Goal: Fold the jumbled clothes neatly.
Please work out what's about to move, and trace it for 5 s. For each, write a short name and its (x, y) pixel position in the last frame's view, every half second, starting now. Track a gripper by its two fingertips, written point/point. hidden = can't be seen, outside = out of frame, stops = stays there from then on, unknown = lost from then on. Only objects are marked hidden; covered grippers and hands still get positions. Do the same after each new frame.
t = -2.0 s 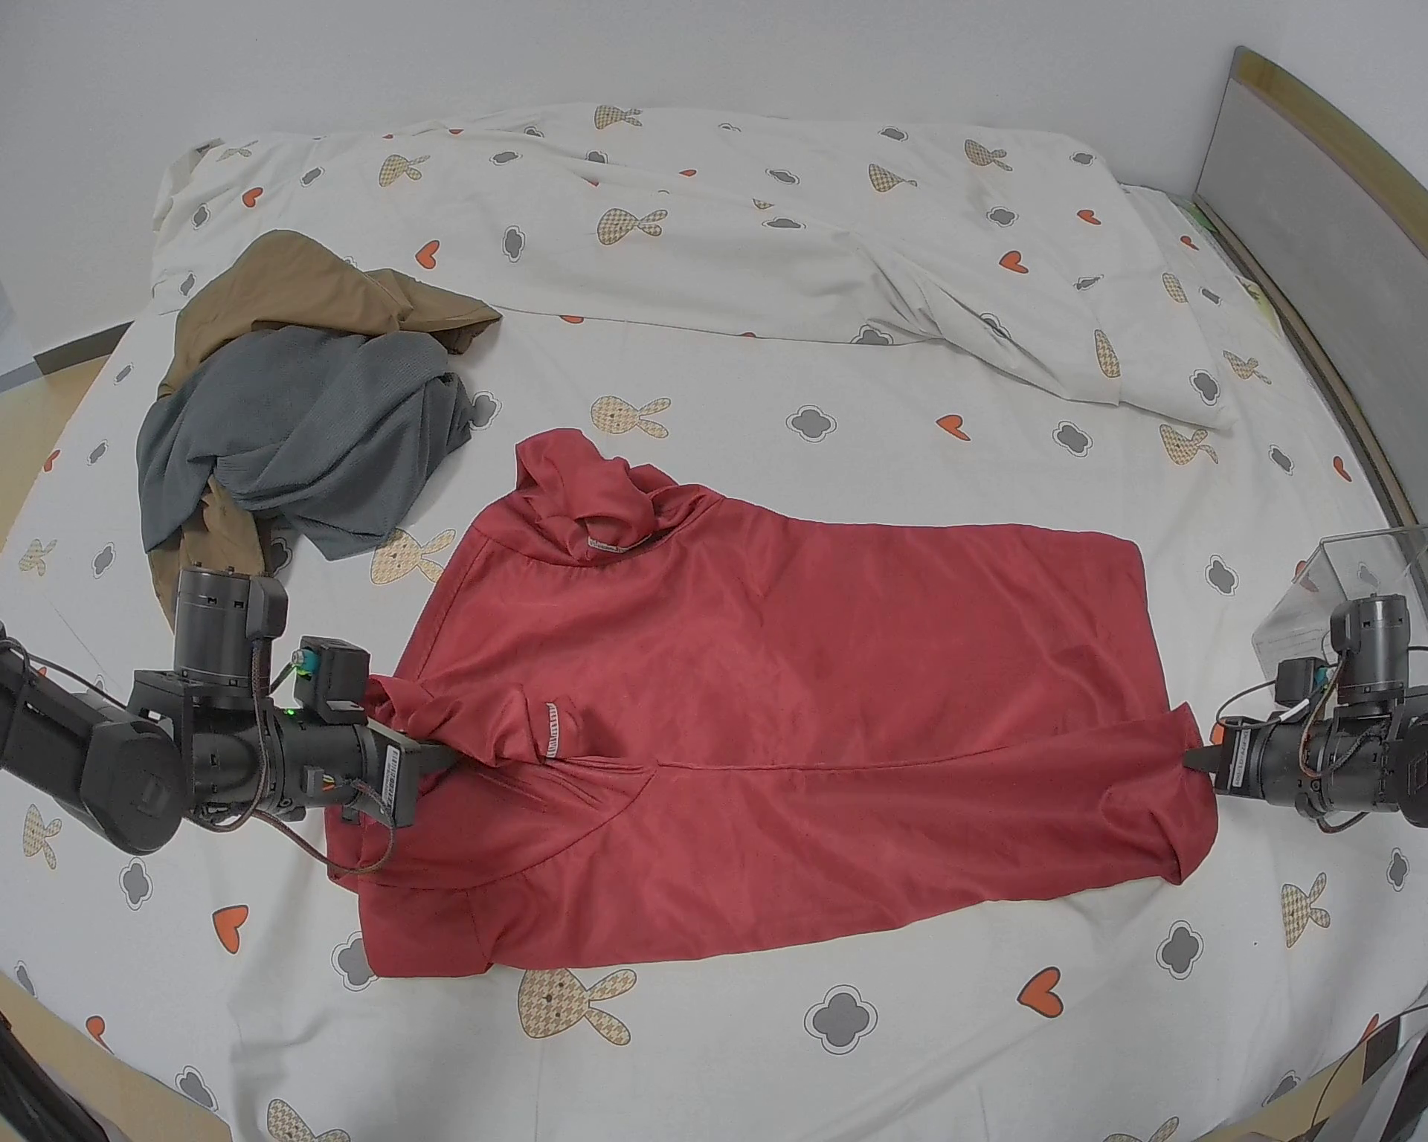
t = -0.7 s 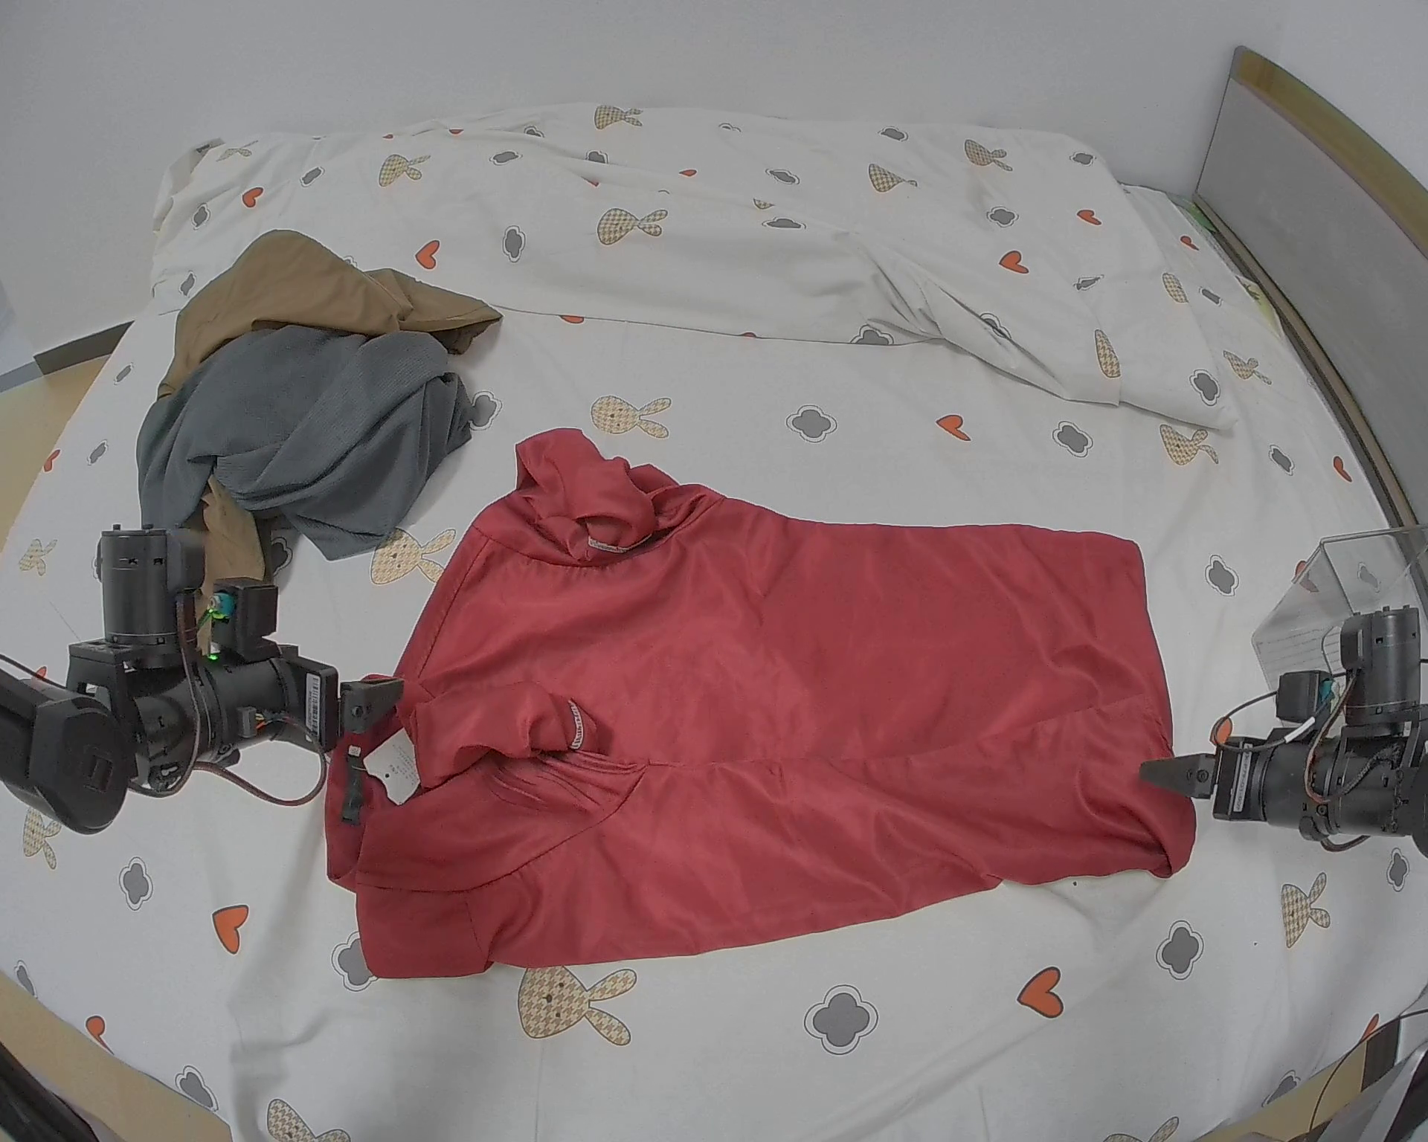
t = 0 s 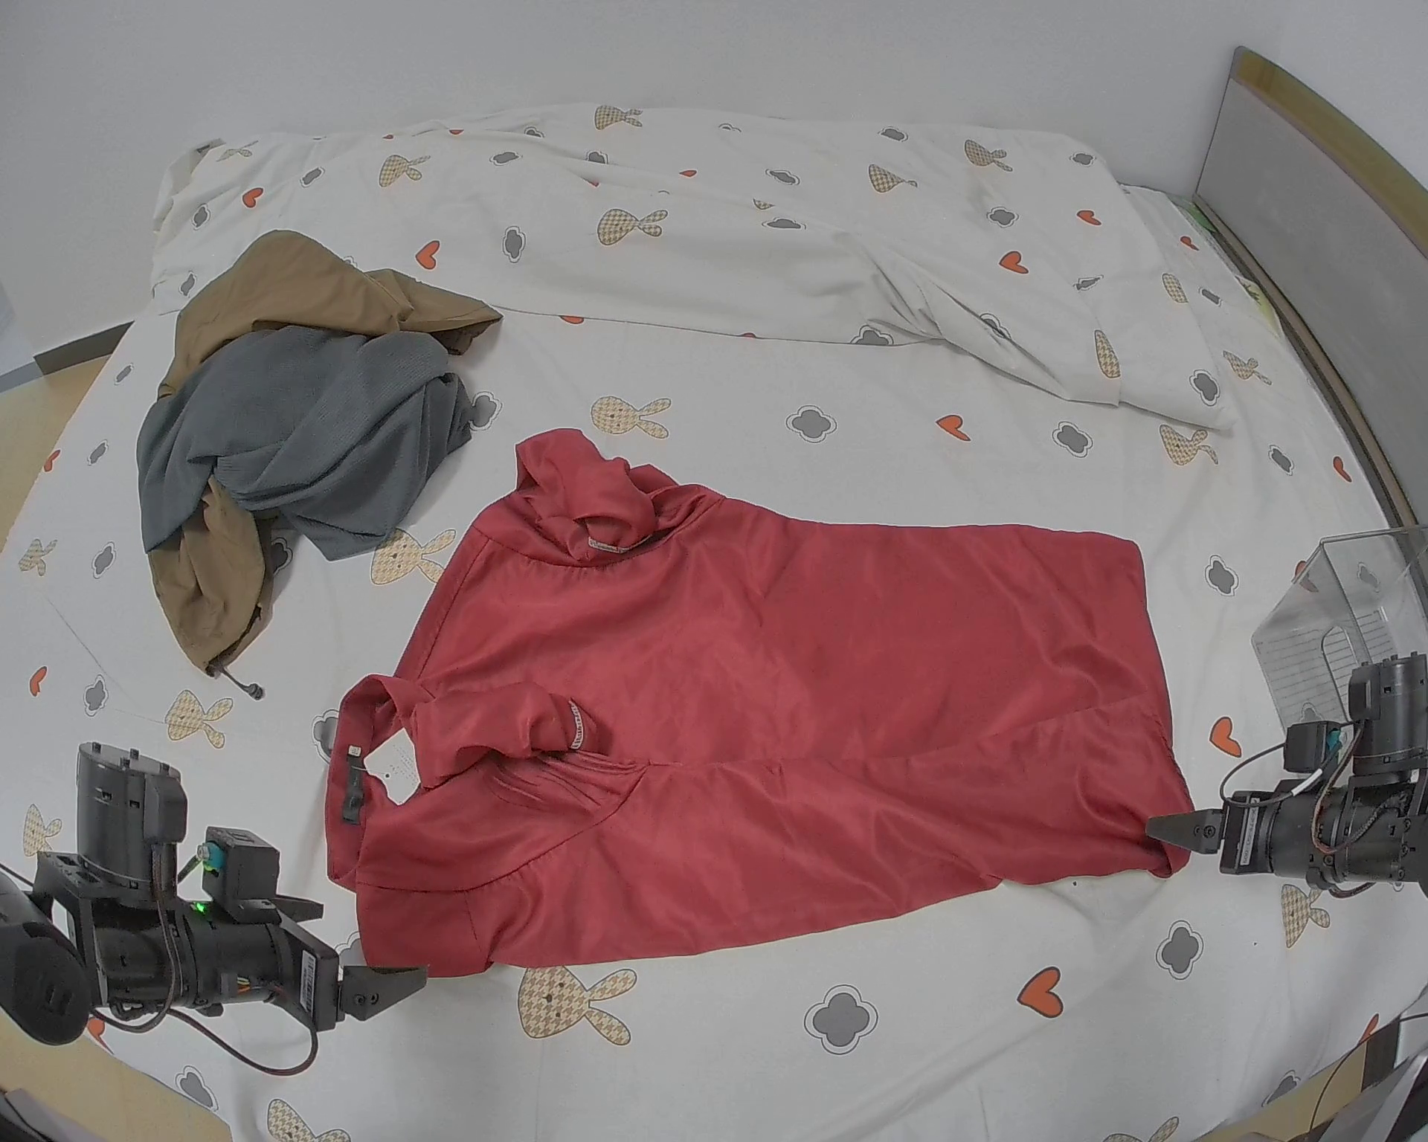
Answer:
robot's left gripper: (329, 903)/(427, 962) (356, 908)/(452, 932) (376, 899)/(470, 912) (418, 903)/(422, 904) (403, 881)/(408, 881) (365, 847)/(370, 847) (333, 830)/(338, 831) stops
robot's right gripper: (1151, 822)/(1226, 824) (1152, 826)/(1226, 828) (1151, 825)/(1226, 827) (1146, 836)/(1220, 837) (1156, 824)/(1167, 824) (1163, 817)/(1168, 817) (1169, 799)/(1174, 799) (1137, 812)/(1202, 815) (1123, 860)/(1198, 859) (1060, 901)/(1137, 898) (1010, 874)/(1092, 878)

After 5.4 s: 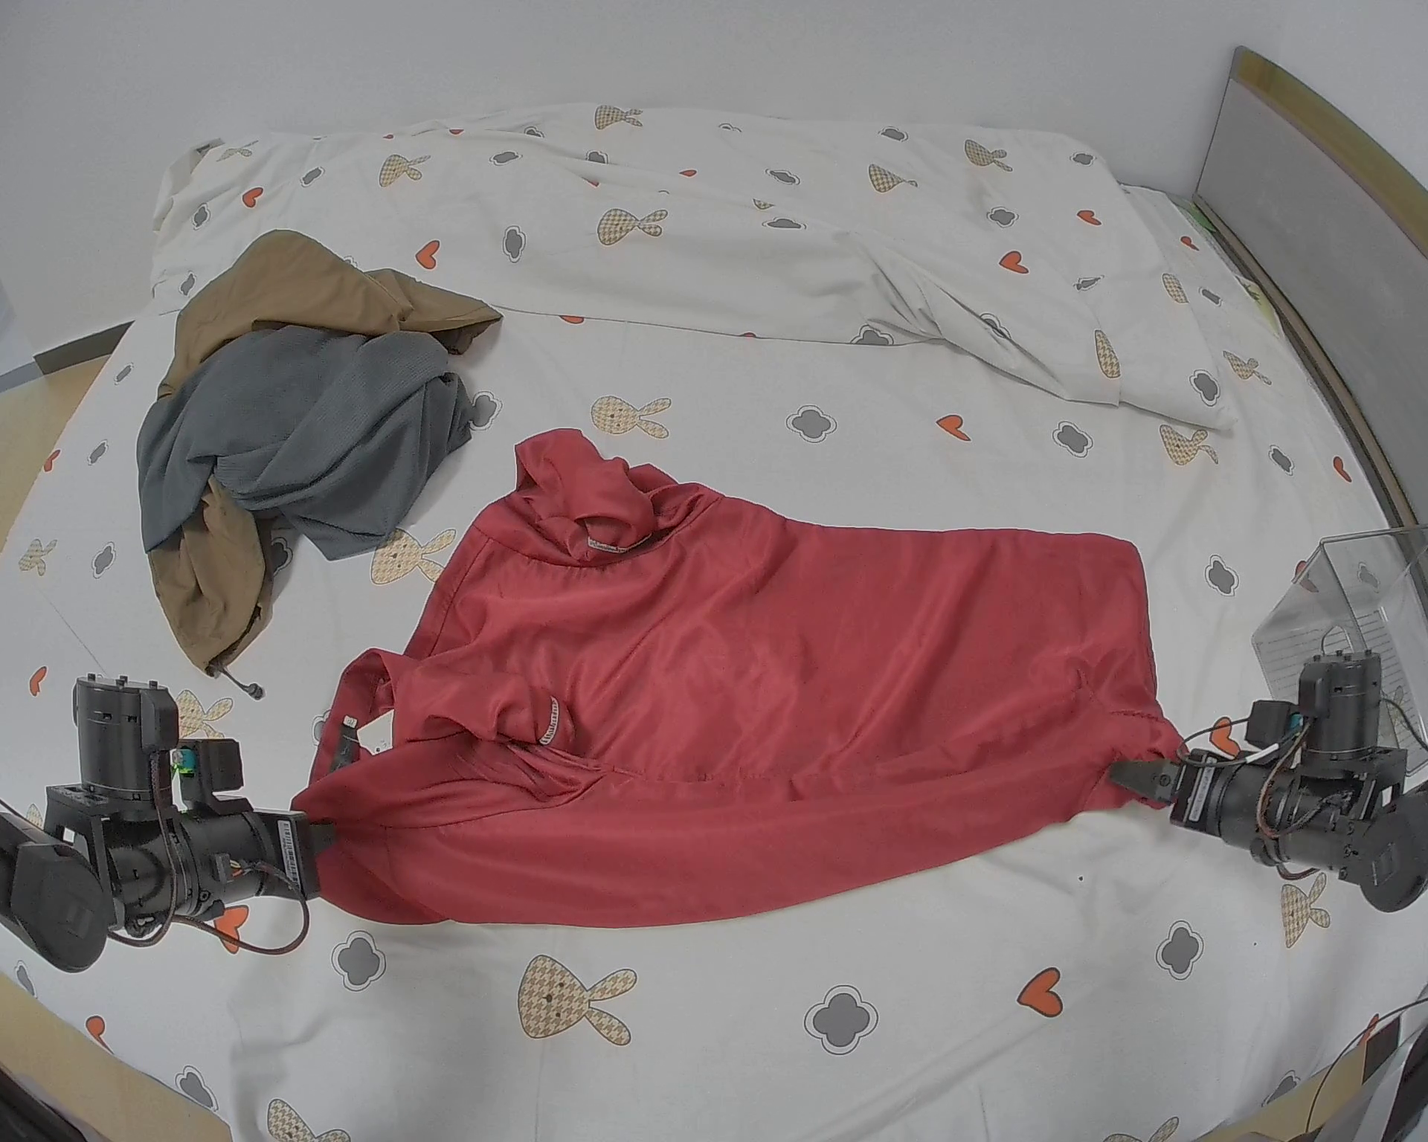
robot's right gripper: (1114, 766)/(1186, 791) (1144, 763)/(1206, 798) (1180, 841)/(1260, 832) (1150, 886)/(1246, 852) (1130, 812)/(1232, 792) (1165, 800)/(1266, 783) (1204, 813)/(1302, 790) (1236, 774)/(1331, 759) (1142, 773)/(1220, 797) (1098, 751)/(1176, 779) (1148, 765)/(1152, 767)

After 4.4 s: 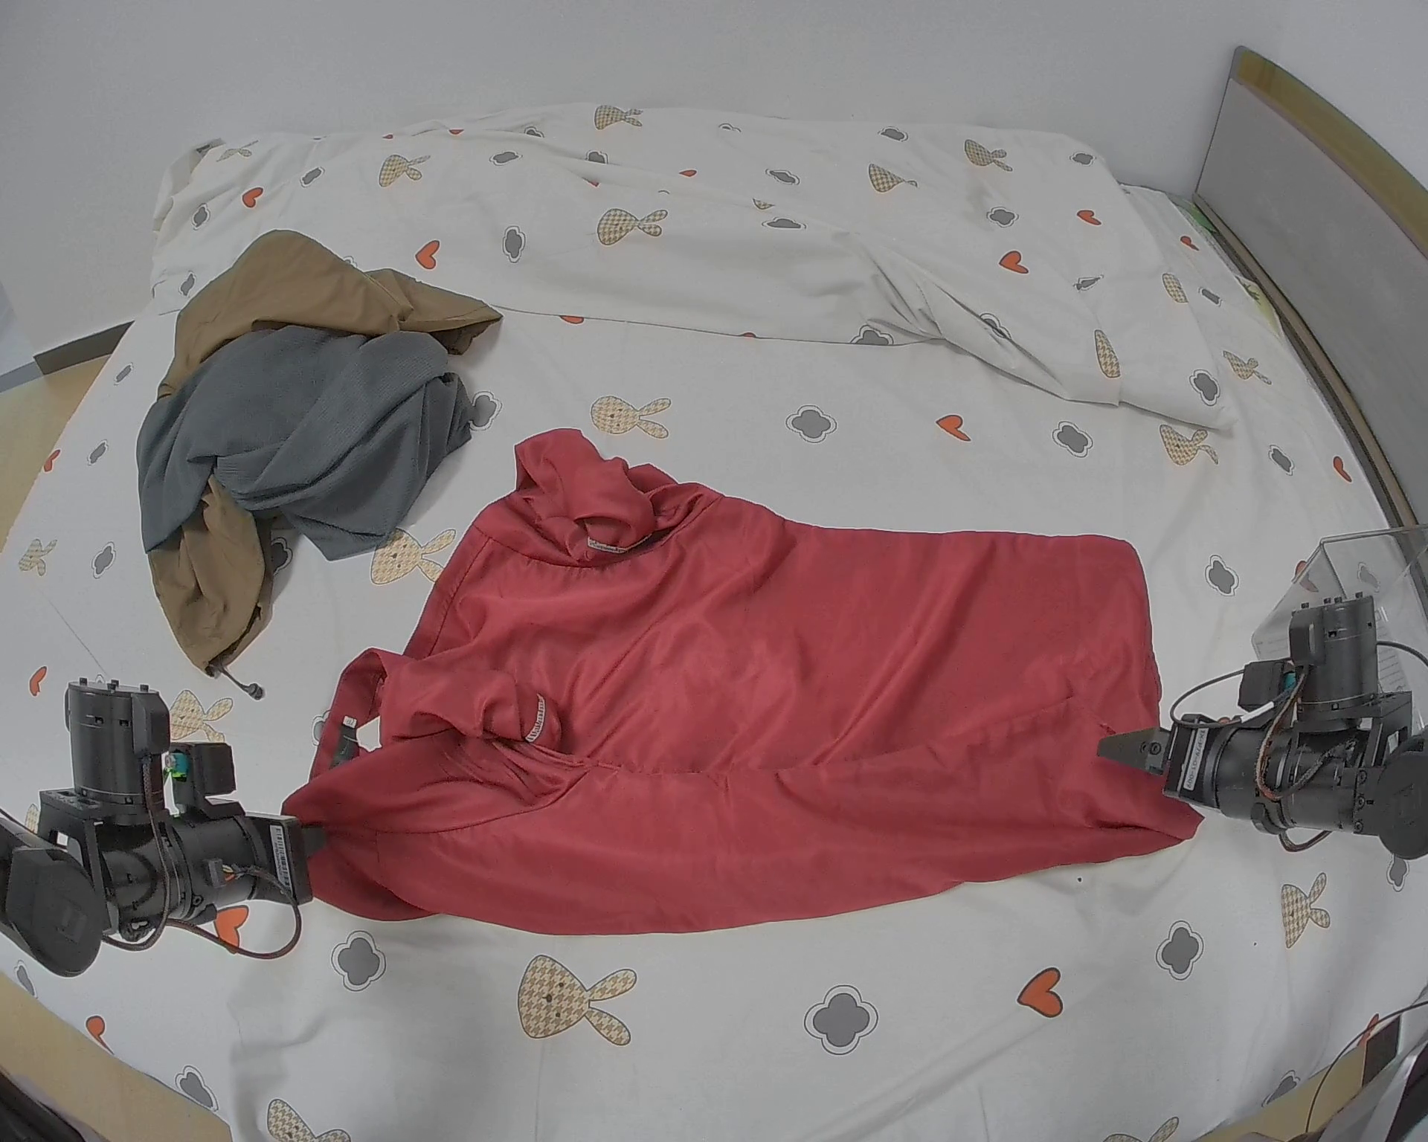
robot's left gripper: (323, 825)/(327, 826) (323, 828)/(328, 829) (331, 841)/(335, 841) (334, 845)/(338, 846) (250, 819)/(348, 836) (187, 729)/(287, 731) (207, 605)/(315, 583) (260, 391)/(388, 356) (341, 561)/(464, 596) (354, 597)/(477, 642) (350, 789)/(464, 887)
robot's right gripper: (1102, 743)/(1180, 772) (1138, 771)/(1143, 772) (1199, 762)/(1203, 764) (1202, 774)/(1206, 777) (1173, 760)/(1242, 798) (1180, 683)/(1247, 723) (1132, 555)/(1209, 596) (1105, 382)/(1203, 404) (1051, 506)/(1151, 500) (1098, 551)/(1197, 540) (1073, 782)/(1180, 727)

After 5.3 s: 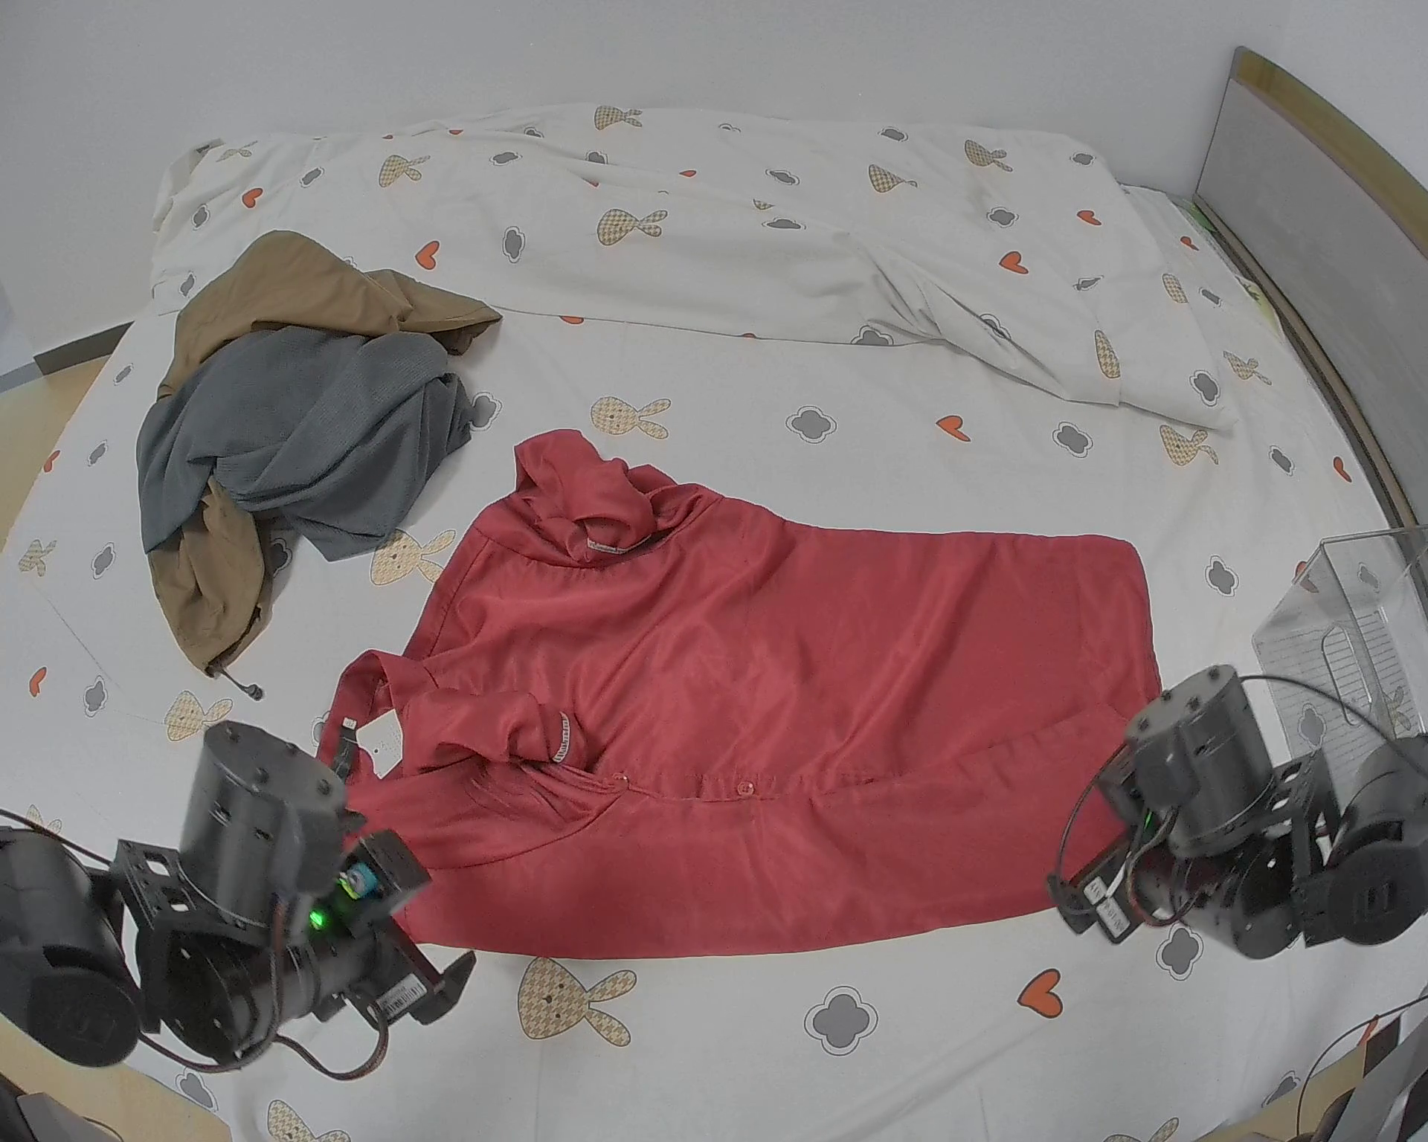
red button-up shirt: (745, 725) (745, 725) (745, 725) (745, 725) (745, 725) (744, 735) (742, 759) (740, 789) (736, 824) stops
robot's left gripper: (372, 820)/(471, 945) (417, 888)/(495, 1014) (435, 890)/(512, 1012) (435, 856)/(511, 968) (438, 837)/(515, 947) (446, 855)/(497, 927) (453, 901)/(457, 906) (431, 997)/(434, 1002) (415, 1019)/(418, 1025) (387, 948)/(464, 1064) (339, 844)/(448, 962)
robot's right gripper: (1055, 868)/(1160, 774) (1021, 906)/(1119, 814) (1039, 923)/(1138, 826) (1047, 934)/(1143, 838) (1053, 900)/(1149, 814) (1069, 878)/(1132, 824) (1103, 866)/(1109, 861) (1117, 954)/(1123, 949) (1120, 984)/(1126, 978) (1054, 1027)/(1156, 930) (1041, 902)/(1157, 818)

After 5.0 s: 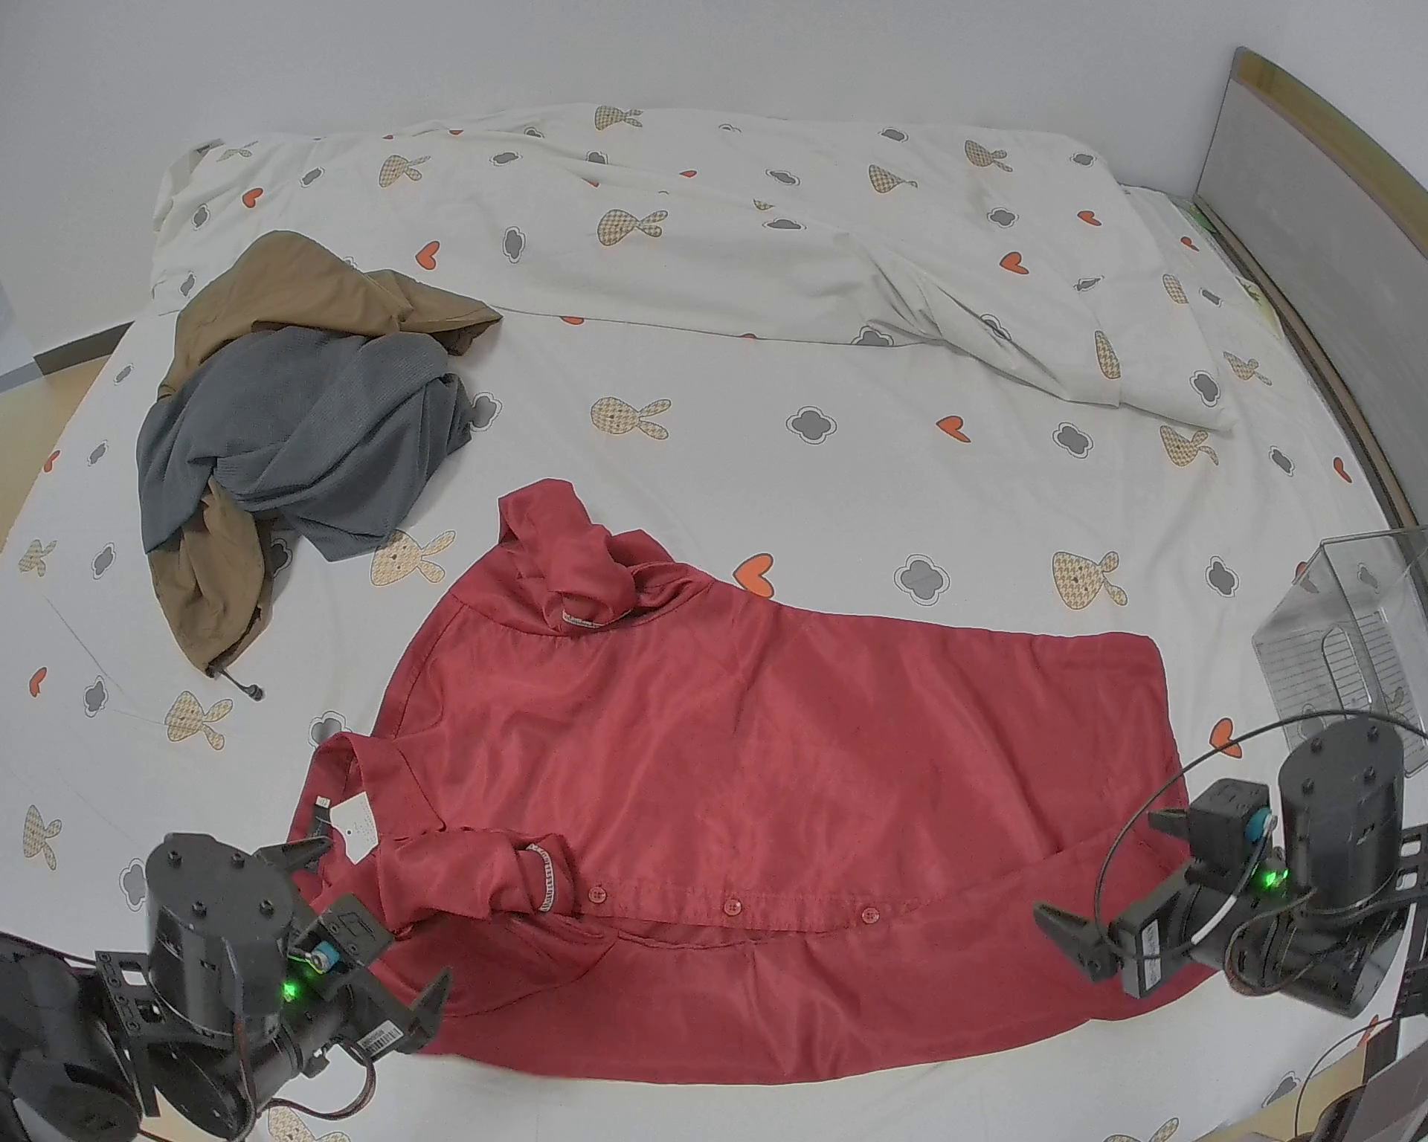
robot's left gripper: (339, 844)/(448, 962) (358, 836)/(476, 965) (407, 818)/(442, 937) (333, 726)/(416, 791) (297, 685)/(369, 751) (286, 678)/(358, 741) (286, 680)/(359, 743) (292, 683)/(368, 748) (375, 602)/(464, 661) (450, 523)/(530, 555) (490, 546)/(567, 570)
robot's right gripper: (1041, 902)/(1157, 818) (1046, 747)/(1143, 721) (1016, 669)/(1107, 671) (1019, 633)/(1107, 625) (1013, 630)/(1098, 599) (1007, 671)/(1091, 638) (1023, 657)/(1077, 637) (1046, 641)/(1051, 639) (1037, 626)/(1042, 624) (1029, 635)/(1035, 632) (1031, 640)/(1037, 637)

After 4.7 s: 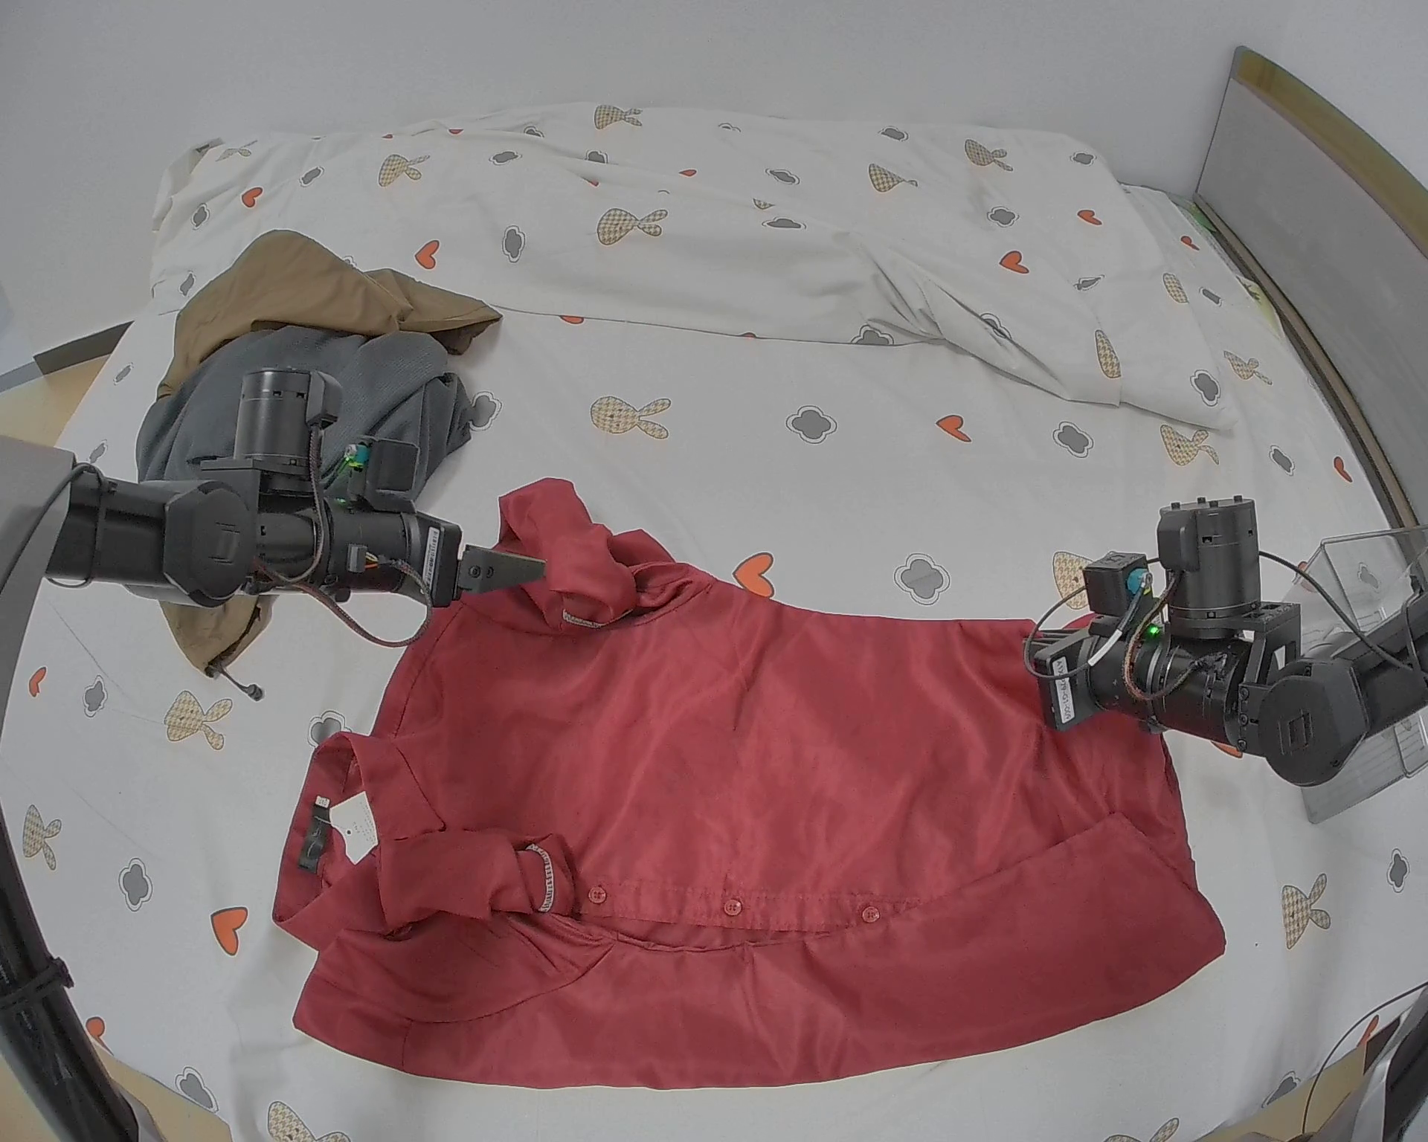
red button-up shirt: (736, 825) (736, 825) (736, 825) (736, 825) (736, 827) (733, 830) (727, 834) (714, 888) (716, 897) stops
robot's left gripper: (469, 535)/(547, 564) (502, 544)/(576, 559) (517, 539)/(590, 549) (526, 530)/(598, 540) (561, 538)/(564, 538) (498, 533)/(502, 534) (384, 602)/(387, 603) (321, 742)/(325, 746) (330, 804)/(334, 808) (351, 801)/(355, 805) (335, 799)/(407, 863)
robot's right gripper: (1030, 638)/(1036, 636) (1032, 642)/(1038, 639) (1034, 641)/(1040, 638) (1032, 651)/(1038, 649) (1035, 657)/(1041, 654) (1074, 634)/(1080, 632) (1115, 651)/(1121, 650) (1117, 761)/(1123, 758) (1117, 810)/(1123, 806) (1098, 840)/(1105, 836) (1049, 839)/(1149, 804)

